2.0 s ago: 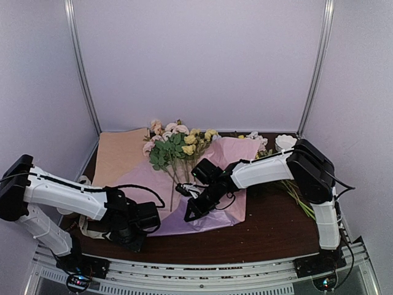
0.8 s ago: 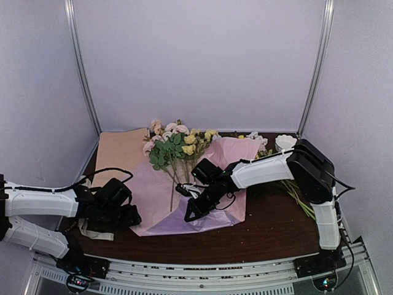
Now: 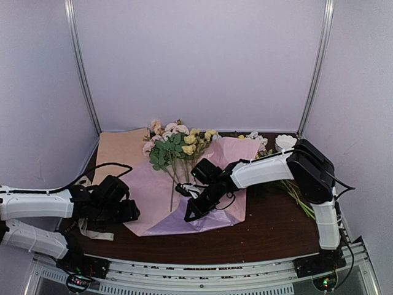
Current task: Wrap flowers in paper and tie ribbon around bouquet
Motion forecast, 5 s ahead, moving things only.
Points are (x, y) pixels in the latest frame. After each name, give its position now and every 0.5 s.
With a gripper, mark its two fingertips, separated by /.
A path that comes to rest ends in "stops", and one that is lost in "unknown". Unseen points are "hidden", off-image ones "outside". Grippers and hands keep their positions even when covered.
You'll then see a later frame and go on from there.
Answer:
pink and purple wrapping paper: (184, 188) (184, 188) (184, 188) (184, 188) (185, 188) (189, 187) (196, 185) (205, 183) stops
robot's left gripper: (124, 216)/(139, 213) (118, 225)/(133, 215) (119, 222)/(131, 212) (121, 218)/(131, 211) (127, 213)/(134, 210) (134, 205)/(143, 202) (144, 204)/(147, 204) (173, 185)/(173, 185) (186, 178)/(186, 178) (190, 184)/(190, 184) (191, 181)/(191, 181)
robot's right gripper: (187, 220)/(187, 220) (187, 220)/(187, 220) (187, 220)/(187, 220) (187, 220)/(187, 220) (187, 220)/(187, 220) (187, 220)/(188, 220) (187, 220)/(188, 220) (188, 219)/(188, 219) (190, 213)/(191, 213) (201, 193)/(204, 193) (195, 188)/(204, 186)

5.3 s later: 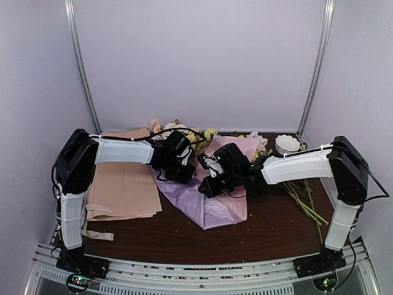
pink and purple wrapping paper: (206, 183) (206, 181) (205, 179) (204, 178) (204, 178) (204, 178) (204, 177) (199, 179) (194, 182) stops
robot's left gripper: (191, 181)/(191, 181) (180, 153)/(194, 159) (162, 152)/(173, 158) (180, 165)/(190, 171) (181, 169)/(191, 175) (182, 169)/(192, 175) (182, 169)/(191, 175) (182, 170)/(192, 175) (181, 167)/(191, 171) (173, 139)/(184, 141) (173, 173)/(185, 173)
robot's right gripper: (200, 190)/(200, 190) (208, 200)/(208, 200) (210, 198)/(210, 198) (211, 199)/(212, 199) (234, 156)/(243, 157) (243, 155)/(254, 155) (243, 158)/(252, 161) (206, 144)/(206, 144) (188, 182)/(188, 182) (188, 191)/(188, 191) (187, 191)/(187, 191)

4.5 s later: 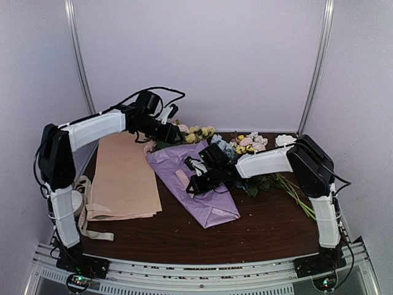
pink and purple wrapping paper: (193, 181) (195, 182) (195, 182) (195, 181) (192, 178) (188, 176) stops
robot's left gripper: (171, 139)/(183, 141) (174, 173)/(187, 173) (182, 174)/(184, 174) (181, 172)/(181, 172) (176, 164)/(176, 164) (165, 158)/(165, 158) (163, 172)/(163, 172) (162, 171)/(163, 172) (152, 152)/(164, 153) (160, 175)/(171, 174) (166, 168)/(166, 168)
robot's right gripper: (188, 191)/(188, 191) (187, 191)/(187, 191) (187, 191)/(188, 191) (191, 188)/(195, 186) (199, 210)/(200, 208) (199, 213)/(200, 211) (188, 213)/(189, 209) (202, 204)/(203, 202) (203, 209)/(204, 207) stops

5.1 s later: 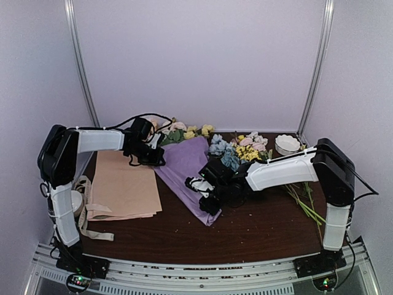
robot's left gripper: (164, 164)/(164, 164) (158, 173)/(158, 173) (158, 172)/(158, 172) (158, 170)/(158, 170) (158, 170)/(158, 170) (159, 170)/(159, 170) (159, 170)/(159, 170) (158, 168)/(160, 168) (143, 159)/(157, 159) (149, 168)/(163, 164) (160, 164)/(164, 162)
robot's right gripper: (202, 208)/(204, 206) (200, 206)/(202, 203) (206, 209)/(208, 207) (216, 209)/(218, 206) (195, 208)/(196, 206) (211, 223)/(212, 221) (211, 198)/(216, 194) (191, 194)/(196, 192) stops

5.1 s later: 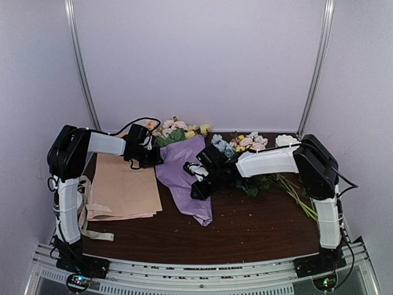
pink and purple wrapping paper: (186, 175) (188, 175) (187, 190) (190, 201) stops
pink and yellow flower bunch: (177, 146) (178, 147) (183, 155) (185, 162) (184, 164) stops
robot's left gripper: (163, 163)/(163, 163) (165, 164)/(165, 164) (167, 171)/(167, 171) (171, 179)/(171, 179) (171, 179)/(171, 179) (153, 169)/(169, 172) (104, 207)/(115, 208) (94, 197)/(109, 202) (92, 199)/(108, 204) (95, 204)/(108, 209) (96, 209)/(97, 209)
robot's right gripper: (192, 197)/(196, 194) (203, 177)/(211, 175) (200, 207)/(206, 205) (207, 196)/(213, 192) (184, 188)/(188, 185) (182, 197)/(187, 195) stops

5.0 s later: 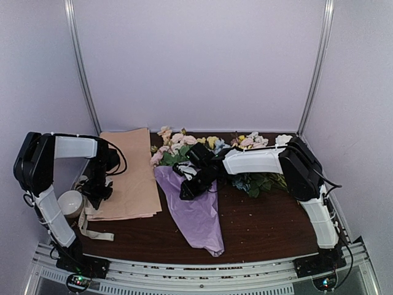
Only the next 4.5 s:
pink and yellow flower bunch: (183, 165) (183, 165) (183, 165) (183, 165) (183, 165) (183, 165) (184, 165) (185, 164) (185, 164) (192, 165)
cream printed ribbon: (87, 212) (87, 206) (113, 191) (146, 210) (149, 226) (149, 227) (149, 227) (149, 227) (149, 227) (144, 226)
robot's left gripper: (96, 209)/(97, 209) (95, 198)/(95, 198) (175, 130)/(175, 130) (232, 119)/(232, 119) (202, 172)/(211, 186) (159, 179)/(179, 179) (160, 192)/(176, 189) (174, 191)/(174, 191) (173, 191)/(174, 191) (178, 188)/(178, 188)
robot's right gripper: (181, 199)/(186, 196) (182, 199)/(186, 196) (181, 199)/(186, 196) (182, 198)/(186, 196) (181, 198)/(185, 196) (181, 198)/(185, 196) (181, 198)/(185, 196) (190, 199)/(197, 196) (207, 210)/(215, 204) (202, 218)/(202, 218)

